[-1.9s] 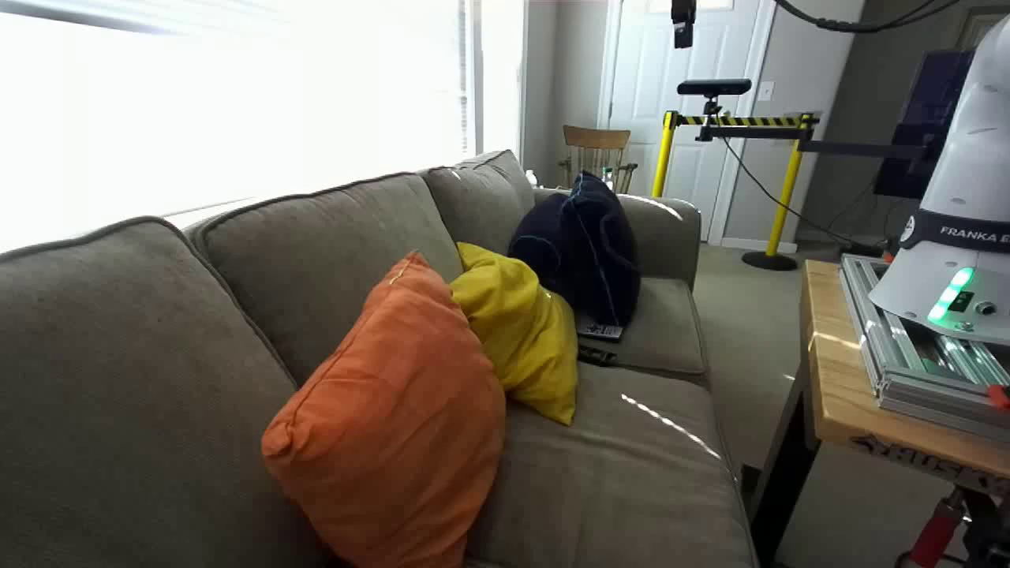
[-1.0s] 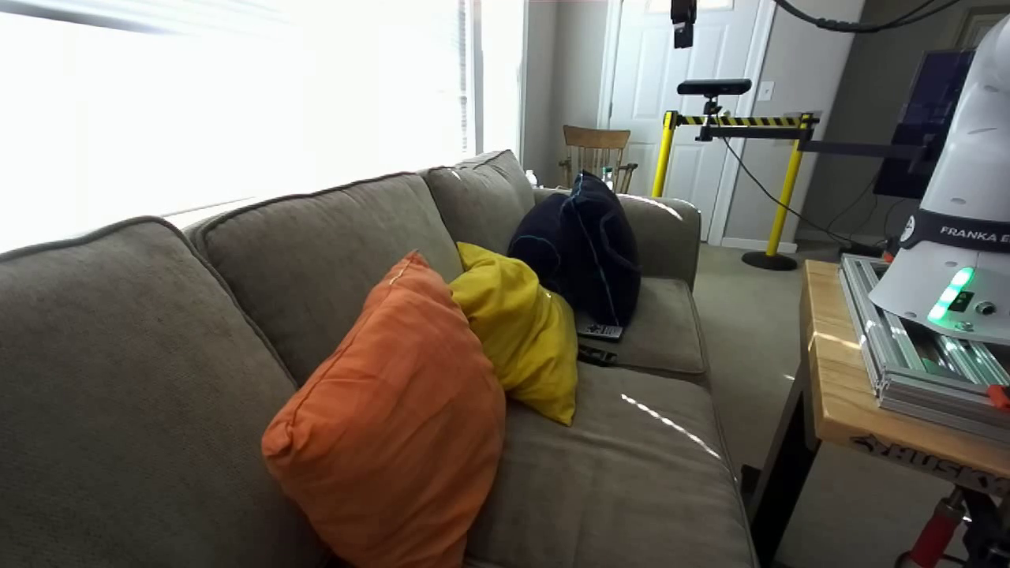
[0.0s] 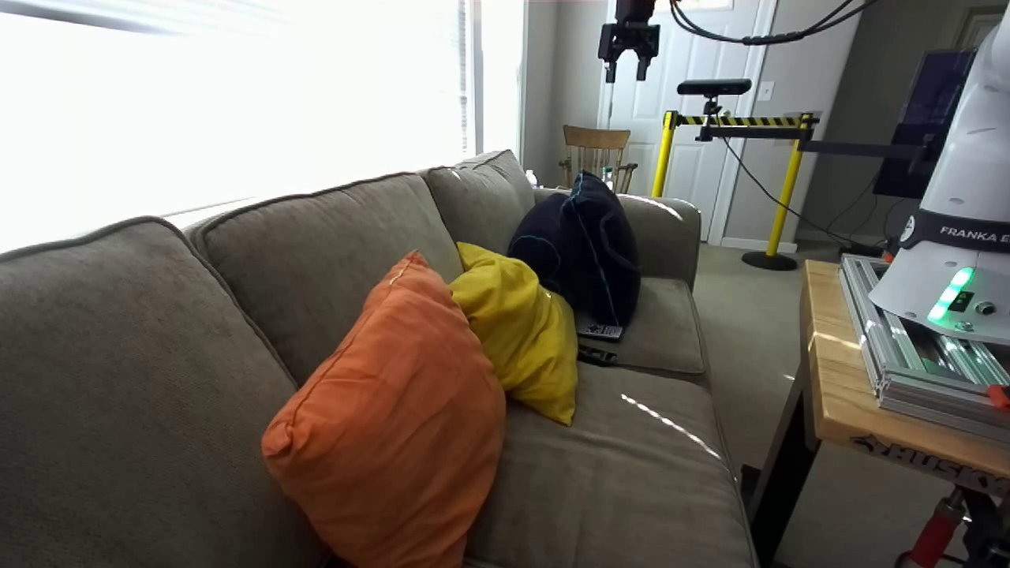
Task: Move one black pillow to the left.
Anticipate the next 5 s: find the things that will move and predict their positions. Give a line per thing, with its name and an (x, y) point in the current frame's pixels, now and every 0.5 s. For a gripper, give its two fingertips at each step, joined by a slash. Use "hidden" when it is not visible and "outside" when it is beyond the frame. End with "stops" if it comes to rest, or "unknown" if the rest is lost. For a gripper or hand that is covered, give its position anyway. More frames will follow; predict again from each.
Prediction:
black pillow with teal piping: (600, 249) (600, 249) (600, 249) (600, 249) (600, 249) (600, 251) (600, 251) (601, 249) (602, 239) (599, 230) (595, 228)
gripper: (640, 80)/(612, 83) (600, 109)/(569, 107) (597, 154)/(566, 155) (600, 179)/(569, 184) (590, 192)/(559, 199) (581, 206)/(560, 211) (574, 207)/(569, 208) (582, 197)/(579, 198) (596, 165)/(594, 166) (606, 135)/(603, 136) (606, 122)/(603, 123)

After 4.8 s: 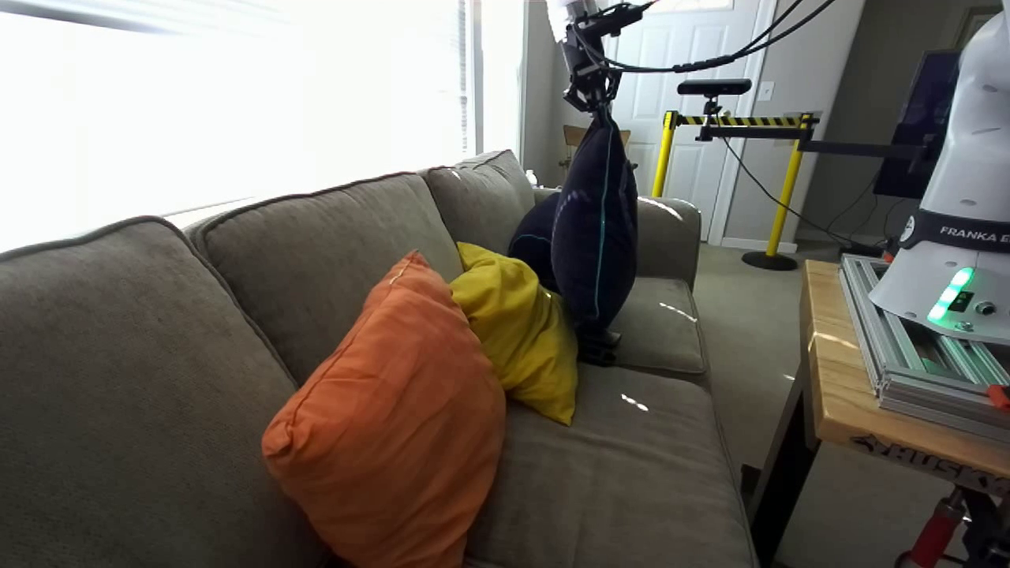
black pillow with teal piping: (595, 226) (595, 232) (595, 239) (596, 246) (604, 259) (612, 276) (619, 297) (596, 319) (569, 341) (526, 371) (506, 393)
gripper: (606, 125)/(603, 126) (608, 122)/(604, 123) (601, 128)/(598, 130) (603, 127)/(600, 129) (609, 124)/(607, 126) (609, 121)/(607, 123) (611, 122)/(609, 123) (583, 144)/(582, 145) (537, 180)/(534, 182) (469, 207)/(466, 208) (434, 227)/(431, 228)

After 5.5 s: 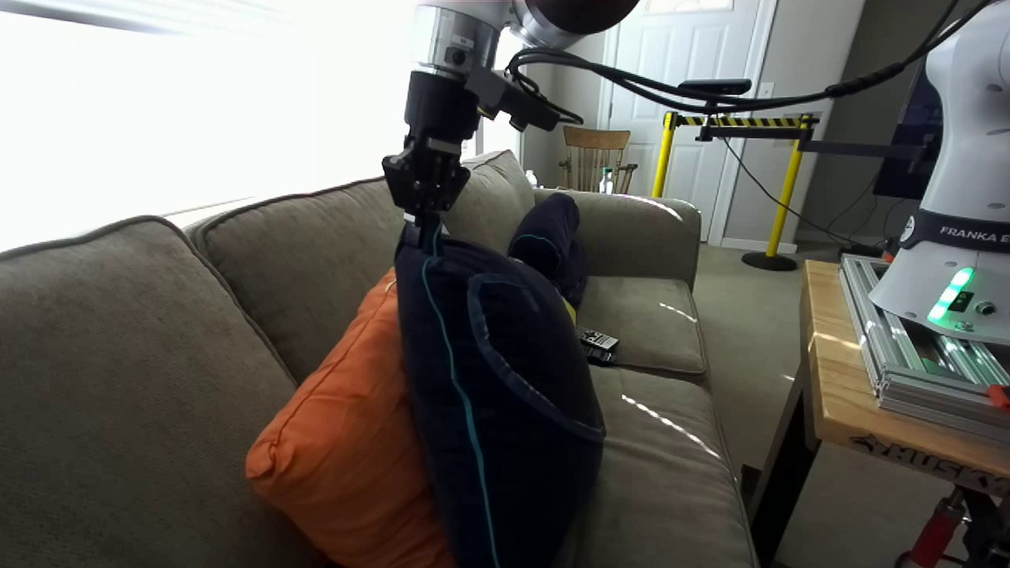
black pillow with teal piping: (499, 402) (498, 398) (505, 399) (512, 405) (513, 410) (512, 413) (511, 415) (512, 421) (513, 431) stops
gripper: (419, 242)/(414, 242) (418, 236)/(389, 238) (421, 219)/(365, 218) (428, 173)/(374, 167) (490, 142)/(445, 142) (560, 134)/(527, 136) (597, 131)/(564, 135) (597, 131)/(563, 136) (587, 153)/(548, 158) (594, 172)/(550, 181) (604, 194)/(556, 205)

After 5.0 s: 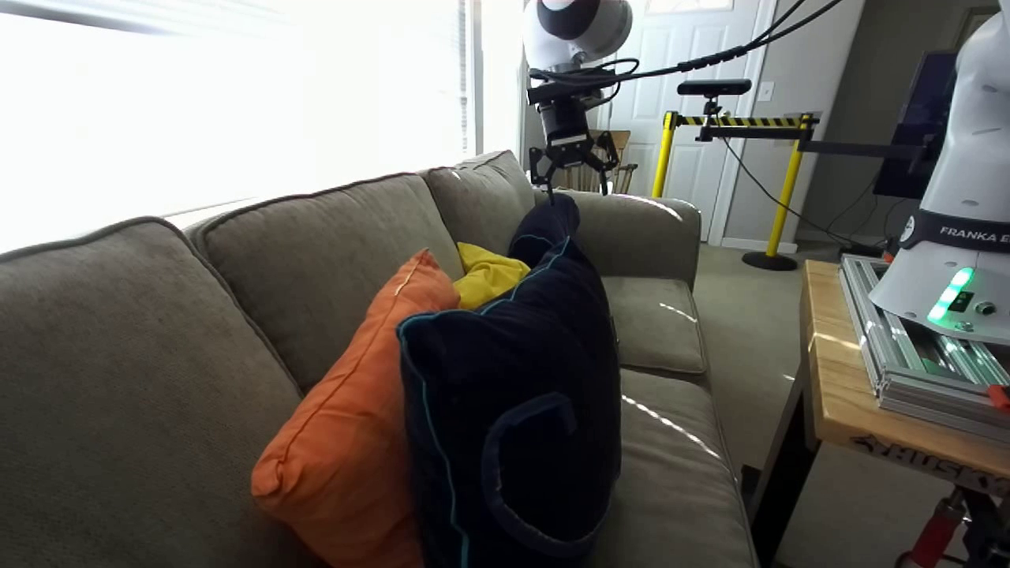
gripper: (604, 194)/(556, 205) (608, 207)/(559, 218) (601, 218)/(553, 227) (597, 238)/(547, 247) (603, 255)/(554, 266) (591, 275)/(569, 280) (579, 276)/(574, 277) (540, 259)/(536, 259) (488, 266)/(485, 266) (442, 278)/(438, 277) (432, 283)/(421, 280)

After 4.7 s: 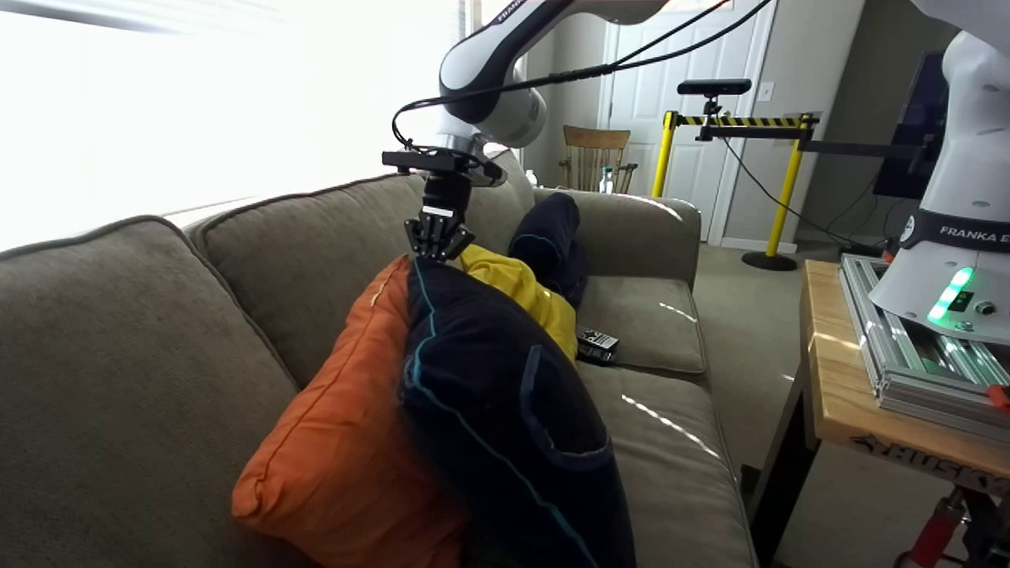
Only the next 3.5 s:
gripper: (431, 282)/(428, 281) (432, 280)/(411, 272) (439, 237)/(403, 220) (503, 179)/(461, 170) (573, 124)/(528, 121) (612, 115)/(573, 116) (629, 118)/(602, 122) (631, 112)/(620, 121)

